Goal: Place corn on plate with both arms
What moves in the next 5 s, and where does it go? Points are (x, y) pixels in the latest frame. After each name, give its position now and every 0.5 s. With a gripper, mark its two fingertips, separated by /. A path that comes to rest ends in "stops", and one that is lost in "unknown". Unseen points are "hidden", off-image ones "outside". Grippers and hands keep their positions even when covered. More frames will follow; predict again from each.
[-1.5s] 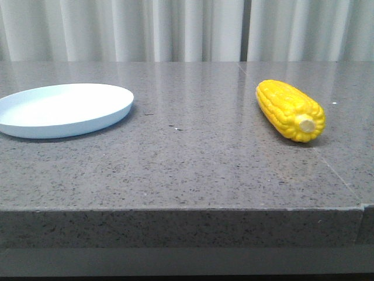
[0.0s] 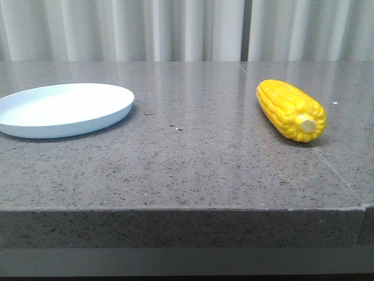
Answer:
light blue plate: (63, 110) (63, 110) (63, 110) (63, 110) (77, 102) (110, 82) (143, 92) (154, 117) (154, 121) stops
robot's left gripper: outside outside outside outside/(6, 85) outside/(2, 104) (21, 38)/(22, 38) (98, 74)/(98, 73) (92, 84)/(108, 81) outside outside outside

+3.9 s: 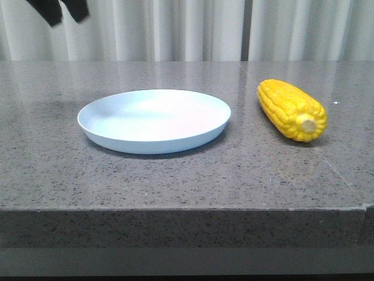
yellow corn cob: (290, 111) (290, 111) (290, 111) (290, 111) (290, 111) (290, 111) (291, 109) (281, 97) (230, 52) (177, 93) (166, 106)
robot's left gripper: (57, 6)/(79, 5) outside outside outside outside stops
robot's right gripper: outside outside outside outside outside (284, 83)/(333, 94) (265, 111)/(301, 121) (269, 98)/(298, 106) (219, 48)/(249, 54) (147, 101)/(178, 99) (144, 108)/(186, 105)

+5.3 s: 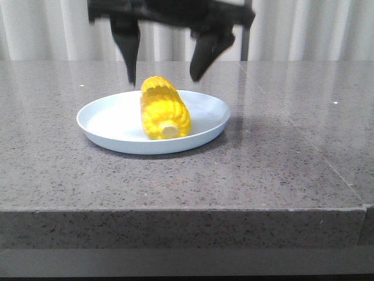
robot's right gripper: (146, 94)/(193, 92) outside outside outside outside outside outside stops

